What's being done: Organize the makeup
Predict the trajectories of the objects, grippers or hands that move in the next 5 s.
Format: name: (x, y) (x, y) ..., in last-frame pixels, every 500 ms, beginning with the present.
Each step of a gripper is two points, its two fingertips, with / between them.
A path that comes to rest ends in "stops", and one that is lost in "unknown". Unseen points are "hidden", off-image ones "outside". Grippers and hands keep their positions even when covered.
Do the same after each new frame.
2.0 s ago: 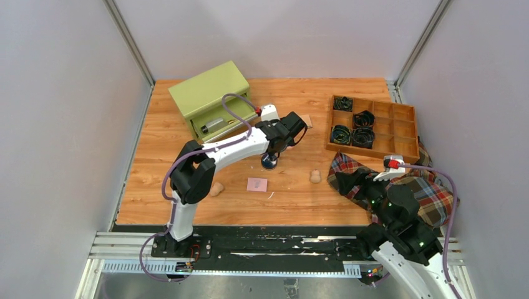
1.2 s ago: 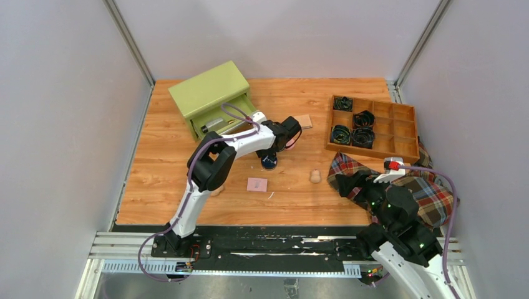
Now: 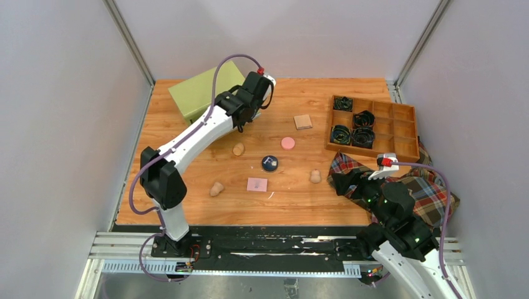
green upper drawer: (222, 118) (224, 121) (224, 121) (224, 121) (224, 121) (224, 121) (221, 116) (216, 107) stops
robot's left gripper: (240, 107)/(246, 112) (230, 111)/(235, 116) (227, 100)/(242, 112) (163, 89)/(186, 86) (168, 101)/(187, 95) (175, 104)/(193, 98) (176, 103)/(194, 97) (177, 103)/(195, 96) (179, 108)/(197, 101) (174, 99)/(194, 92) (173, 106)/(194, 98)
robot's right gripper: (334, 173)/(354, 172) (339, 174)/(360, 173) (336, 171)/(356, 170) (293, 167)/(309, 166) (255, 148)/(263, 148) (238, 134)/(241, 134) (228, 126)/(231, 126) (220, 111)/(225, 111) (235, 116)/(242, 118) (231, 106)/(238, 114) (224, 107)/(229, 114)

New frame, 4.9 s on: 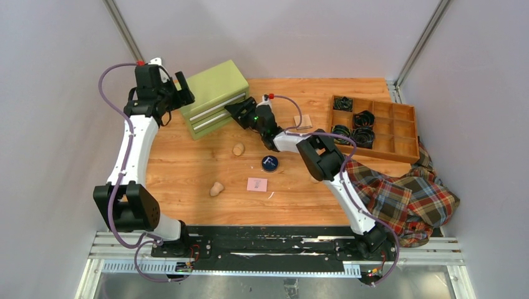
green lower drawer: (218, 118) (218, 118) (221, 121) (224, 125) (227, 129) stops
robot's left gripper: (173, 103)/(193, 96) (174, 106)/(194, 98) (178, 106)/(198, 99) (191, 110)/(214, 111) (183, 111)/(207, 111) (178, 115)/(202, 114) (197, 155)/(221, 157) (209, 189)/(223, 190) (222, 173)/(225, 173) (217, 135)/(220, 135) (212, 124)/(232, 127)
robot's right gripper: (226, 107)/(231, 115) (223, 109)/(226, 113) (228, 117)/(230, 119) (234, 126)/(235, 128) (240, 133)/(241, 135) (242, 135)/(249, 143) (260, 145)/(276, 146) (292, 162)/(312, 162) (293, 164)/(313, 164) (299, 163)/(319, 163) (304, 167)/(324, 168)

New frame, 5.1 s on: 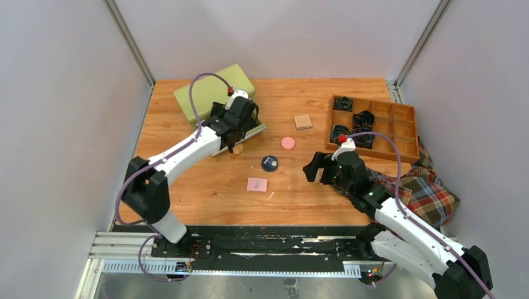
beige gourd-shaped makeup sponge: (315, 176) (315, 176) hidden (278, 131) (247, 126) (235, 131) (234, 134) stops
dark blue round compact: (269, 163) (269, 163) (269, 163) (269, 163) (269, 163) (269, 163) (271, 163) (272, 163) hidden (244, 123) (242, 125)
robot's left gripper: (214, 124)/(234, 128) (239, 153)/(261, 158) (237, 156)/(259, 159) (215, 157)/(238, 160) (201, 174)/(224, 175) (199, 170)/(223, 171) (203, 169)/(227, 171) (200, 169)/(224, 170) (196, 170)/(220, 169) (188, 172)/(212, 170) (187, 174)/(211, 172)
robot's right gripper: (305, 167)/(325, 168) (309, 168)/(331, 169) (309, 177)/(315, 177) (286, 148)/(289, 148) (241, 121)/(254, 120) (261, 124)/(278, 121) (262, 156)/(281, 148) (265, 165)/(277, 159) (264, 147)/(277, 141) (240, 121)/(254, 116) (252, 124)/(271, 119)

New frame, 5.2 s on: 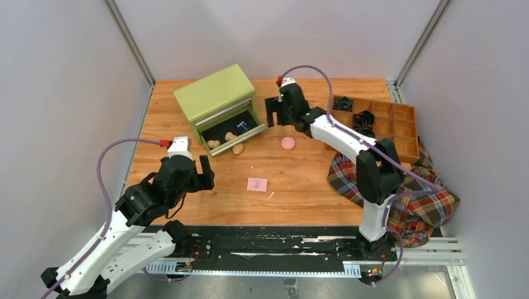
pink round puff: (288, 143) (288, 143) (289, 144) hidden (250, 125) stops
tan square palette: hidden hidden hidden hidden hidden hidden (303, 121) (303, 121) (301, 121) (292, 119) (245, 120)
robot's left gripper: (189, 174)/(213, 173) (196, 173)/(220, 173) (197, 173)/(220, 172) (196, 173)/(219, 171) (192, 175)/(215, 174) (194, 174)/(217, 173) (202, 174)/(225, 174) (203, 175)/(225, 175) (202, 175)/(225, 175) (193, 178)/(216, 176) (184, 175)/(207, 169)
robot's right gripper: (268, 119)/(287, 115) (280, 142)/(300, 137) (285, 146)/(294, 143) (266, 127)/(277, 124) (244, 124)/(255, 121) (250, 127)/(268, 121) (297, 120)/(317, 118) (293, 122)/(313, 119) (296, 125)/(308, 123) (286, 121)/(299, 118) (241, 125)/(254, 120)

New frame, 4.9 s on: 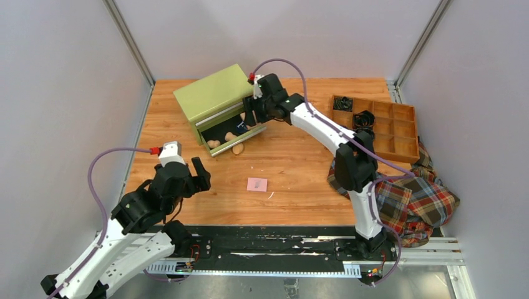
tan square palette: (248, 117) (238, 126) (237, 126) (237, 126) (237, 126) (237, 126) (237, 126) hidden hidden hidden hidden
pink rectangular palette: (257, 184) (257, 184) (257, 184) (257, 184) (257, 184) (256, 187) (255, 188) hidden hidden hidden (236, 127)
robot's left gripper: (186, 177)/(209, 173) (181, 175)/(203, 169) (206, 168)/(230, 169) (251, 169)/(269, 182) (259, 172)/(272, 187) (252, 184)/(267, 197) (255, 188)/(264, 195) (245, 148)/(256, 155) (234, 125)/(246, 129) (230, 120)/(251, 128) (237, 156)/(246, 157)
robot's right gripper: (247, 122)/(260, 117) (235, 124)/(253, 119) (285, 136)/(305, 132) (315, 156)/(336, 156) (322, 157)/(343, 157) (319, 159)/(340, 161) (318, 159)/(338, 161) (318, 159)/(338, 160) (319, 158)/(339, 159) (319, 160)/(339, 162) (316, 162)/(335, 164)

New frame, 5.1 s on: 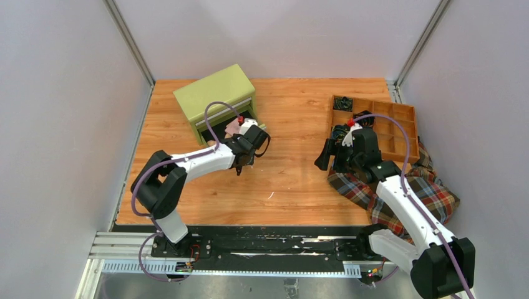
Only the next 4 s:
green lower drawer: (231, 130) (231, 130) (231, 130) (231, 130) (231, 130) (231, 130) (227, 126) (222, 120) (222, 120)
robot's left gripper: (237, 156)/(245, 157) (235, 149)/(244, 150) (239, 148)/(239, 148) (239, 134)/(239, 134) (213, 132)/(231, 133) (251, 155)/(261, 159) (239, 133)/(249, 135) (230, 111)/(242, 114) (230, 135)/(252, 142)
robot's right gripper: (316, 162)/(335, 164) (317, 162)/(336, 163) (317, 162)/(336, 164) (315, 162)/(333, 163) (315, 162)/(333, 163) (314, 162)/(332, 163) (318, 161)/(336, 163) (320, 162)/(339, 163) (324, 144)/(347, 146)

